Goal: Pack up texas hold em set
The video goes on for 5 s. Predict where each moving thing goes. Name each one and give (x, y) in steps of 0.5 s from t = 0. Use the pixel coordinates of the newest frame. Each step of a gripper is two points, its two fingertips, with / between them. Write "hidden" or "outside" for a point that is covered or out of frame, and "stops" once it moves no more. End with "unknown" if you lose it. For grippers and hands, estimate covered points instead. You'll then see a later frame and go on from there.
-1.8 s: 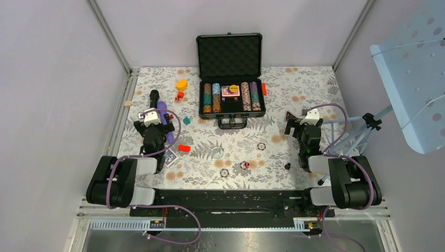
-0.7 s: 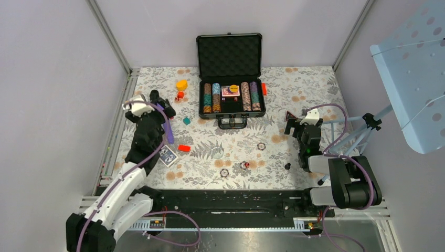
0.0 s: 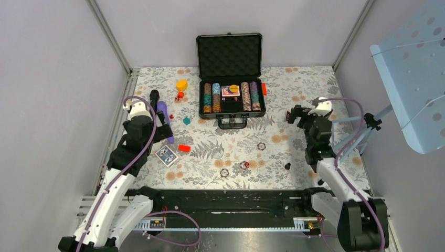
robot's left gripper: (146, 131)/(168, 125) (149, 133)/(170, 128) (150, 132)/(172, 127) (152, 133)/(173, 128) (154, 135)/(176, 132) stops
robot's right gripper: (293, 108)/(312, 111) (287, 109)/(304, 117) (255, 129)/(271, 133) (217, 151)/(235, 146) (216, 163)/(233, 156) (212, 160)/(229, 154) (211, 157)/(227, 151) (210, 155)/(224, 150) (211, 154)/(222, 150) (218, 148)/(229, 145) (222, 109)/(233, 107)

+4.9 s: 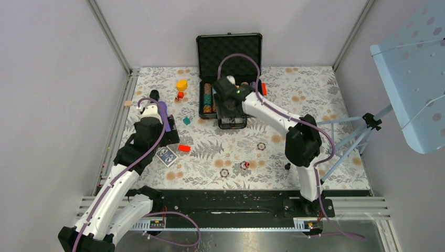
robot's right gripper: (222, 116)/(234, 114) (227, 89)/(238, 88) (224, 83)/(235, 83) (221, 81)/(236, 82) (223, 90)/(238, 90) (234, 90)/(248, 91) (231, 119)/(244, 120) (226, 120)/(238, 121) (231, 122)/(237, 122) (231, 124)/(238, 124) (231, 136)/(240, 135)

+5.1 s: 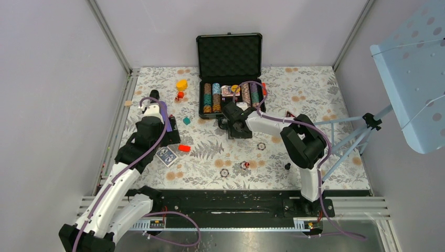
robot's right gripper: (234, 138)/(245, 137) (231, 120)/(242, 120) (229, 122)/(237, 122) (231, 122)/(236, 122) (231, 122)/(237, 123) (232, 127)/(238, 126) (235, 135)/(243, 134) (223, 130)/(232, 120) (222, 131)/(227, 121) (225, 132)/(228, 125) (224, 133)/(227, 126)

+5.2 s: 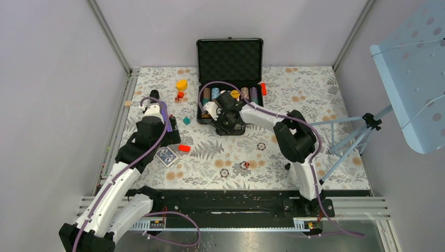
black poker case: (230, 86) (228, 106) stops
robot's left gripper: (156, 136)/(178, 133) (156, 136)/(178, 133) (156, 136)/(178, 133) (155, 136)/(176, 131) (165, 105)/(182, 101) (171, 92)/(184, 90) (171, 99)/(183, 98) (173, 98)/(179, 98) (174, 99)/(177, 99) (163, 97)/(166, 95) (216, 115)/(219, 114)
robot's right gripper: (223, 136)/(225, 132) (224, 159)/(226, 154) (217, 157)/(224, 149) (218, 138)/(228, 131) (241, 151)/(251, 146) (249, 159)/(260, 153) (250, 161)/(262, 154) (251, 161)/(262, 155) (252, 162)/(263, 155) (254, 159)/(266, 153) (255, 159)/(267, 154)

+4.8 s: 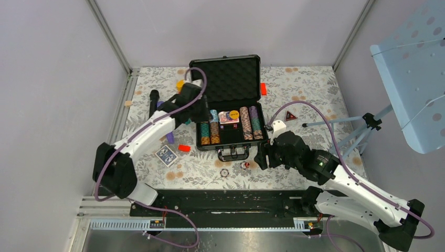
robot's left gripper: (208, 117)/(211, 117) (228, 121)/(231, 121) (228, 126)/(231, 126) (229, 125)/(232, 125) (228, 127)/(231, 126) (231, 127)/(234, 127) (232, 127)/(235, 127) (232, 127)/(235, 127) (231, 127)/(236, 127) (230, 126)/(236, 126) (232, 116)/(238, 116)
robot's right gripper: (254, 159)/(266, 153) (257, 161)/(269, 155) (257, 162)/(269, 157) (260, 163)/(272, 157) stops

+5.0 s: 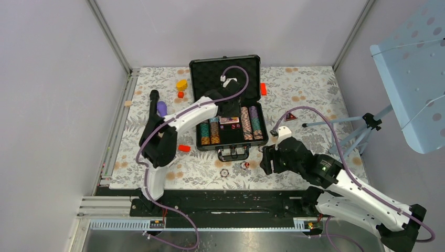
small red die: (248, 164) (248, 164) hidden hidden (240, 162) (235, 164) hidden hidden hidden hidden hidden
robot's left gripper: (231, 115)/(237, 115) (196, 111)/(210, 109) (165, 123)/(181, 119) (163, 127)/(179, 123) (163, 130)/(179, 126) (162, 132)/(178, 128) (162, 133)/(178, 129) (163, 133)/(179, 129) (163, 133)/(178, 130) (162, 134)/(177, 130) (160, 136)/(176, 132)
robot's right gripper: (260, 165)/(273, 160) (248, 168)/(259, 165) (243, 168)/(253, 164) (244, 167)/(249, 164) (245, 164)/(247, 163) (237, 157)/(244, 153) (230, 166)/(239, 162) (231, 168)/(237, 165) (233, 165)/(236, 164) (223, 138)/(226, 137) (224, 127)/(227, 126)

